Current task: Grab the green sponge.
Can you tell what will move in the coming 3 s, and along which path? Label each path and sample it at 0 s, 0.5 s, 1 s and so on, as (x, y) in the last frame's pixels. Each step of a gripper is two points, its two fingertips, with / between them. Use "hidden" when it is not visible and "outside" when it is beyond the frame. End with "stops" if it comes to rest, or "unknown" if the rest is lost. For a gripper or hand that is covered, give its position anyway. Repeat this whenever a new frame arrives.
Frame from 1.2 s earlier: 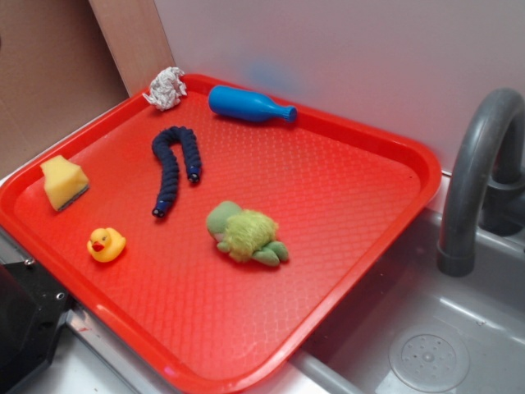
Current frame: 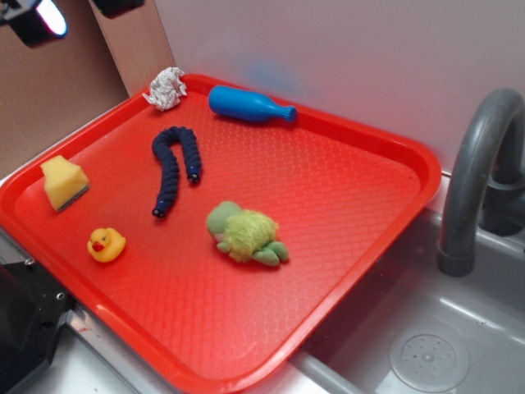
yellow sponge with green scouring pad: (65, 183) (65, 183) (65, 183) (65, 185) (66, 188) (93, 128) (120, 68)
robot's right gripper: (54, 36)/(114, 11) (59, 114)/(116, 88) (40, 150)/(95, 132) (27, 171)/(82, 154) (49, 191)/(86, 178) (73, 130)/(104, 127) (153, 63)/(181, 70)

